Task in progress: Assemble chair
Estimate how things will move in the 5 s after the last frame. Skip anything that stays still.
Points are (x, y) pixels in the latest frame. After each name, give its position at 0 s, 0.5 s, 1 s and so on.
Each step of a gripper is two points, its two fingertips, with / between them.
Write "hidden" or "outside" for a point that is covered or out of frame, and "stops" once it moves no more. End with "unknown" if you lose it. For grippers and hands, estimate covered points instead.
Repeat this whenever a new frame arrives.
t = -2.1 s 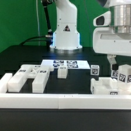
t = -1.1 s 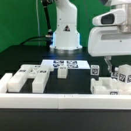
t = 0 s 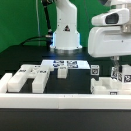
gripper: (121, 72)/(130, 71) (120, 71)/(130, 71) (121, 71)/(130, 72) (121, 71)/(130, 73) (115, 70)/outside (115, 72)/outside (115, 73)/outside (121, 73)/(130, 72) (120, 72)/outside (121, 72)/outside (123, 71)/outside

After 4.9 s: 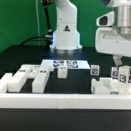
white chair leg: (126, 79) (125, 79) (125, 79) (125, 79) (125, 79) (125, 79) (125, 79) (122, 79) (118, 79) stops
white chair seat: (112, 88) (112, 88) (112, 88) (112, 88) (112, 88) (112, 87) (111, 87) (108, 87) (105, 87) stops
gripper: (123, 71)/outside (118, 70)/outside (116, 71)/outside (118, 72)/outside (118, 73)/outside (123, 73)/outside (122, 73)/outside (116, 72)/(128, 73) (109, 72)/(129, 74) (103, 63)/(128, 65) (102, 61)/(127, 62)

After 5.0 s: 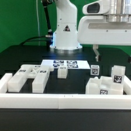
gripper: (102, 61)/(127, 62) (86, 53)/(108, 53) (73, 55)/(94, 56) (58, 59)/(78, 60) (58, 60)/(77, 61) (55, 62)/(74, 62) (55, 62)/(74, 61) (53, 64)/(72, 64) (53, 67)/(71, 67) (53, 68)/(71, 68) (54, 69)/(72, 70)

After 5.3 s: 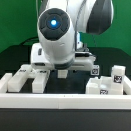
white chair leg: (63, 72) (63, 72) (64, 66) (65, 60) (66, 53) (67, 54) (68, 57) (78, 59) (90, 62) (95, 65) (98, 67)
gripper: (54, 71)/(73, 71) (59, 72)/(67, 72) (60, 71)/(68, 71) (63, 50)/(72, 50) (61, 53)/(70, 53) (63, 52)/(72, 52) (63, 53)/(73, 54) (73, 52)/(84, 53) (82, 56)/(93, 56) (89, 60)/(100, 60) (93, 62)/(103, 62)

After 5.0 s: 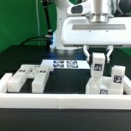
white chair leg: (98, 67) (96, 71) (95, 73) (97, 74) (97, 74) (97, 75) (97, 75) (97, 75) (97, 75) (97, 75) (96, 75)
gripper: (93, 62)/(103, 62) (90, 65)/(101, 66) (90, 68)/(100, 69) (92, 69)/(102, 69) (90, 69)/(104, 70) (84, 69)/(108, 70) (83, 61)/(107, 63) (84, 65)/(107, 66) (85, 66)/(108, 66) (83, 66)/(107, 65) (85, 66)/(105, 65)

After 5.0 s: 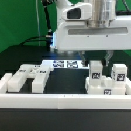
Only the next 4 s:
white chair leg: (120, 77) (119, 77) (119, 77) (119, 77) (121, 79) (123, 79) (125, 80) (127, 80) (127, 80)
white chair leg: (96, 75) (95, 75) (95, 75) (95, 75) (96, 76) (97, 76) (99, 76) (101, 77) (101, 77)
white chair seat: (106, 86) (105, 87) (105, 87) (105, 87) (107, 87) (109, 88) (111, 88) (113, 89) (113, 89)
gripper: (85, 66)/(105, 65) (89, 66)/(100, 65) (89, 66)/(100, 66) (90, 66)/(101, 66) (90, 66)/(101, 66) (92, 66)/(103, 67) (95, 66)/(104, 68) (98, 66)/(103, 68) (95, 65)/(107, 70)

